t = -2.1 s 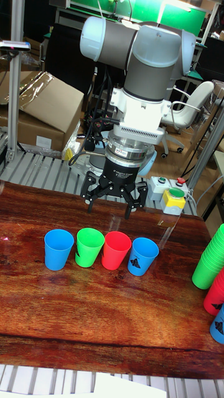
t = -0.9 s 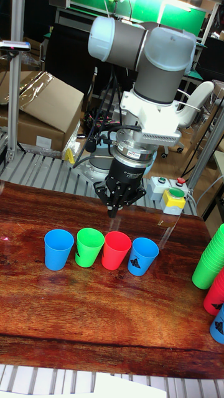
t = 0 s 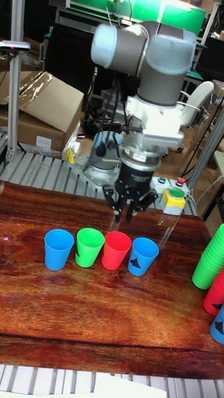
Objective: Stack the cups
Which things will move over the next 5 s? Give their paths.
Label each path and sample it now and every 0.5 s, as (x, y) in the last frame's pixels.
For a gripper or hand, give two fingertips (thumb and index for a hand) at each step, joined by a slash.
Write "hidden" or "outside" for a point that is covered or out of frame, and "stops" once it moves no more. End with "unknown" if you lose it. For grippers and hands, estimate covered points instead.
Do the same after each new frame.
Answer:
red plastic cup: (115, 250) (115, 250) (115, 250) (115, 250) (115, 250) (115, 250) (116, 250) (121, 248) (125, 242) (118, 233) (110, 225)
blue plastic cup: (142, 256) (142, 256) (142, 256) (142, 256) (142, 256) (142, 256) (142, 256) (145, 253) (148, 246) (142, 237) (134, 227)
black two-finger gripper: (117, 221)/(128, 222) (125, 235)/(138, 236) (127, 241)/(140, 242) (129, 246)/(141, 248) (127, 247)/(138, 249) (126, 248)/(135, 249) (128, 249)/(134, 249) (134, 245)/(137, 245) (138, 238)/(141, 238) (131, 229)/(135, 229) (124, 219)/(128, 219)

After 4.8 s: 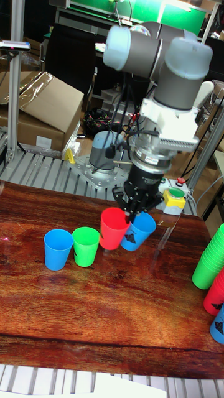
red plastic cup: (114, 228) (103, 222) (91, 221) (79, 221) (76, 222) (74, 222) (72, 223) (71, 223) (71, 224) (70, 225) (70, 226)
blue plastic cup: (138, 231) (127, 224) (114, 222) (101, 221) (99, 221) (97, 222) (95, 222) (95, 223) (94, 224) (94, 224) (94, 225)
black two-finger gripper: (128, 223)/(132, 223) (117, 217)/(122, 216) (105, 215)/(109, 214) (94, 214)/(98, 213) (91, 215)/(95, 214) (89, 215)/(93, 214) (86, 216)/(90, 215) (85, 217)/(90, 216) (85, 217)/(89, 217) stops

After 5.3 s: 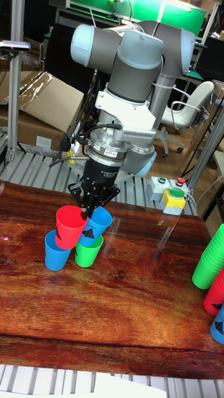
red plastic cup: (70, 227) (66, 234) (63, 241) (59, 247) stops
blue plastic cup: (95, 226) (93, 232) (91, 239) (90, 244) stops
black two-finger gripper: (84, 219)/(89, 218) (84, 220)/(89, 219) (83, 221)/(89, 220) (83, 222)/(90, 221) (85, 225)/(93, 224) (88, 229)/(98, 228) (96, 236)/(106, 234) (100, 239)/(110, 237) (101, 239)/(110, 237) (99, 240)/(106, 238) (98, 241)/(102, 240)

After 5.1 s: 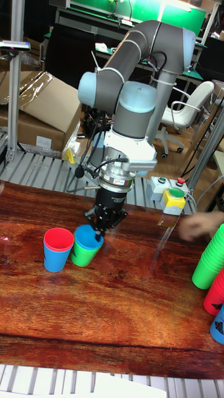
blue plastic cup: (58, 251) (58, 251) (58, 251) (73, 249) (98, 247) (107, 246) stops
green plastic cup: (86, 247) (88, 233) (90, 219) (89, 214) (87, 215) (94, 216) (107, 217) (119, 217) (117, 221) (115, 224) (114, 231)
red plastic cup: (58, 248) (58, 248) (58, 248) (73, 246) (98, 243) (109, 242) stops
blue plastic cup: (88, 244) (90, 230) (92, 216) (91, 211) (90, 212) (96, 213) (109, 213) (121, 214) (119, 217) (117, 220) (115, 227)
black two-finger gripper: (98, 241)/(101, 240) (100, 227)/(103, 226) (103, 214)/(106, 212) (103, 208)/(106, 207) (101, 209)/(104, 207) (108, 210)/(111, 208) (120, 211)/(123, 209) (133, 212)/(135, 210) (130, 214)/(134, 212) (127, 215)/(132, 214) (124, 212)/(128, 211)
human hand: (186, 238)/(181, 236) (141, 248)/(131, 236) (95, 259)/(81, 236) (88, 261)/(70, 237) (107, 260)/(86, 239) (130, 254)/(112, 240) (157, 246)/(146, 240) (184, 238)/(180, 240) stops

